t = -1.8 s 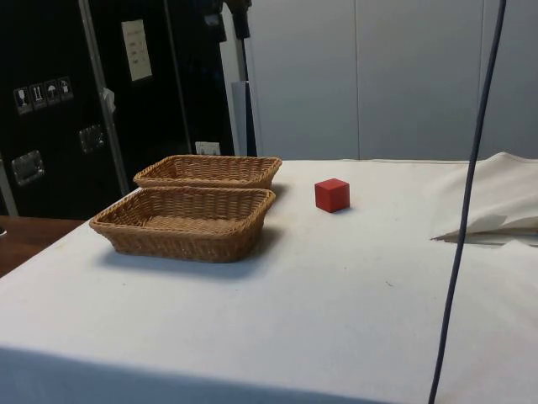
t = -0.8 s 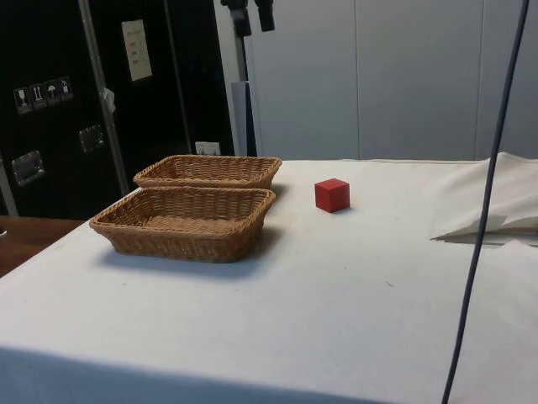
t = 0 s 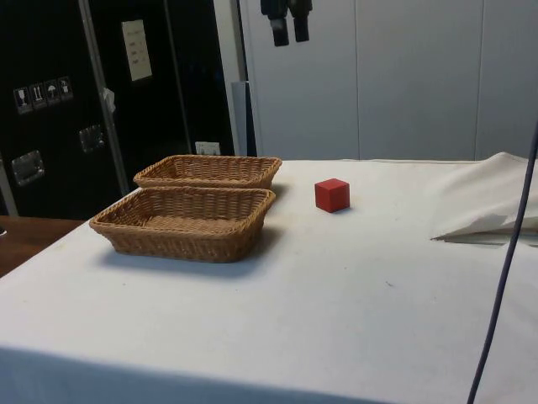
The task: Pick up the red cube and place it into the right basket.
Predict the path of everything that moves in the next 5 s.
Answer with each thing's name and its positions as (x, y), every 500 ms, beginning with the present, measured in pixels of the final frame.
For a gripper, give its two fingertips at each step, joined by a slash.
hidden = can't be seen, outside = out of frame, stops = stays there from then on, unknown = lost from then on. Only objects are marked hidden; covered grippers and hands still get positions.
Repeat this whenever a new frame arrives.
black robot gripper: (282, 45)/(303, 40) (293, 71)/(314, 62) (302, 99)/(324, 88) (308, 123)/(332, 110) (311, 141)/(337, 127) (314, 159)/(342, 144) (316, 176)/(347, 160) (317, 188)/(349, 173) (314, 195)/(348, 180) (317, 198)/(346, 184) (321, 198)/(342, 185)

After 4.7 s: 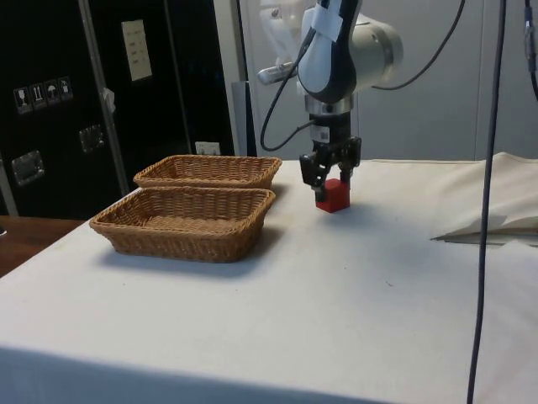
red cube: (332, 195) (329, 194) (322, 171) (315, 153) (303, 142) (287, 138) (271, 140) (256, 148) (240, 161) (236, 171) (236, 174)
black robot gripper: (320, 199)/(345, 185) (321, 197)/(340, 184) (315, 175)/(334, 163) (310, 157)/(327, 146) (297, 146)/(314, 136) (281, 142)/(298, 131) (265, 144)/(282, 133) (250, 152)/(267, 140) (234, 166)/(251, 154) (224, 173)/(247, 160) (219, 168)/(248, 155)

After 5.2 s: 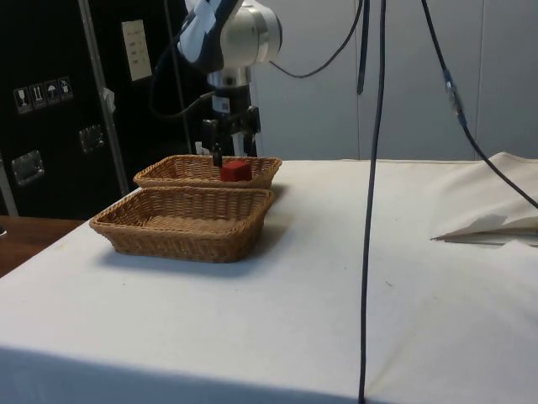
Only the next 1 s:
black robot gripper: (218, 166)/(248, 151) (209, 152)/(240, 139) (201, 138)/(233, 126)

